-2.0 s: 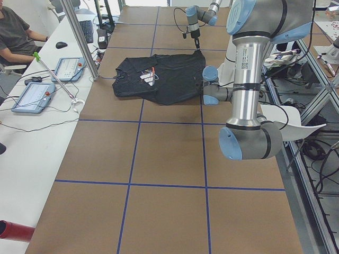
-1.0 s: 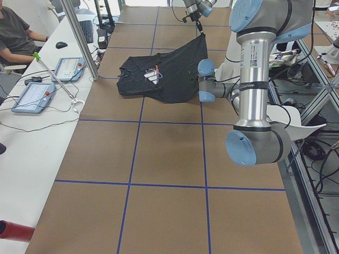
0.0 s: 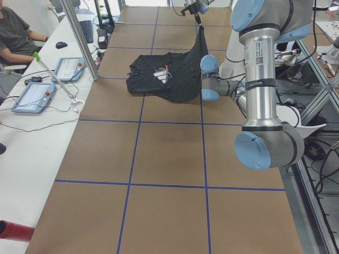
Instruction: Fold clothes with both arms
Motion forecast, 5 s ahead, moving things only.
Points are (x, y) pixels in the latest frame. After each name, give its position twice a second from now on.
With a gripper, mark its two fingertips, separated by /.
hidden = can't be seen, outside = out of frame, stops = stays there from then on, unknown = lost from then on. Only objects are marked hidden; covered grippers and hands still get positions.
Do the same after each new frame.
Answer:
black T-shirt: (171, 75) (166, 75) (161, 74) (159, 73) (157, 73) (155, 73) (154, 73) stops
robot's left gripper: (211, 79)/(211, 78) (199, 71)/(199, 71) (179, 70)/(179, 69) (162, 73)/(162, 73) (149, 76)/(149, 75) (139, 83)/(139, 83) (133, 90)/(133, 89) (132, 89)/(132, 89) (134, 85)/(134, 84) (134, 86)/(134, 86) (134, 88)/(134, 88)
robot's right gripper: (202, 29)/(202, 29) (192, 27)/(192, 27) (180, 28)/(180, 28) (167, 29)/(167, 30) (156, 30)/(156, 30) (149, 34)/(150, 34) (146, 36)/(146, 36) (143, 38)/(143, 38) (142, 41)/(142, 41) stops

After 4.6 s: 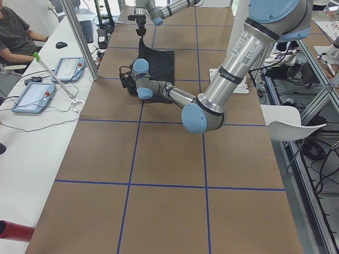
black T-shirt: (153, 74) (152, 75) (152, 76) (151, 77) (151, 77) (151, 77) (151, 77) (154, 77) (157, 76) (161, 76) (163, 78)
robot's left gripper: (134, 87)/(134, 86) (134, 88)/(134, 87) (131, 90)/(127, 80) (129, 90)/(125, 77) (130, 84)/(126, 71) (131, 80)/(127, 68) stops
robot's right gripper: (142, 41)/(142, 41) (141, 42)/(142, 42) (138, 41)/(143, 40) (144, 42)/(150, 41) (160, 50)/(165, 48) (168, 51)/(172, 49) (170, 54)/(173, 52) (171, 55)/(173, 54) (176, 52)/(176, 52) (191, 50)/(192, 50) (199, 58)/(199, 58)

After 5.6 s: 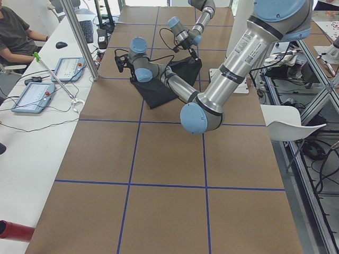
robot's left gripper: (133, 79)/(128, 66) (133, 79)/(129, 67) (135, 86)/(130, 74) (145, 101)/(141, 89) (148, 107)/(144, 97) (152, 110)/(148, 99) (152, 108)/(149, 99) (151, 103)/(150, 101) (150, 99)/(150, 98) (142, 97)/(142, 96) (130, 92)/(130, 92)
robot's right gripper: (200, 63)/(200, 63) (197, 62)/(198, 61) (183, 54)/(186, 53) (170, 49)/(174, 49) (167, 48)/(171, 48) (166, 48)/(171, 48) (166, 47)/(170, 48) (165, 47)/(170, 47) (165, 46)/(169, 46) (161, 43)/(166, 44) (157, 40)/(162, 41)

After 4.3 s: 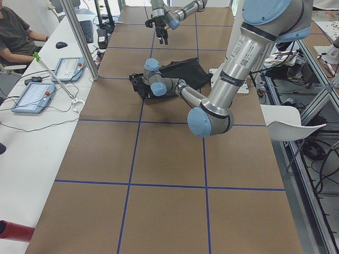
black T-shirt: (171, 79) (166, 80) (162, 81) (160, 81) stops
robot's left gripper: (146, 98)/(146, 97) (134, 94)/(134, 93) (127, 89)/(127, 88) (125, 85)/(125, 84) (123, 86)/(123, 82) (121, 82)/(120, 71) (125, 82)/(124, 71) (130, 87)/(130, 76) (135, 91)/(135, 79) stops
robot's right gripper: (163, 44)/(167, 45) (158, 41)/(163, 42) (156, 39)/(161, 41) (155, 39)/(161, 40) (155, 40)/(161, 41) (156, 45)/(161, 46) (157, 52)/(161, 53) (167, 58)/(168, 54) (181, 65)/(180, 58) (184, 69)/(182, 61) (184, 71)/(183, 63)

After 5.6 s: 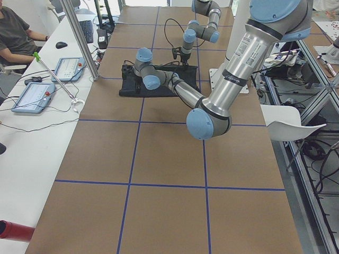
robot's right gripper: (184, 71)/(182, 62) (183, 70)/(181, 62) (182, 69)/(180, 61) (180, 66)/(178, 57) (179, 58)/(176, 49) (178, 59)/(175, 51) (184, 63)/(180, 55) (187, 66)/(183, 58) stops

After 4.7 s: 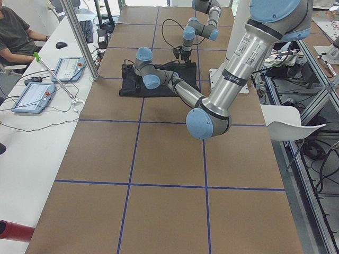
robot's right gripper: (187, 68)/(183, 60) (187, 68)/(182, 60) (185, 67)/(181, 59) (183, 65)/(180, 57) (181, 62)/(177, 54) (179, 57)/(175, 50) (175, 61)/(172, 53) (171, 66)/(168, 58) stops

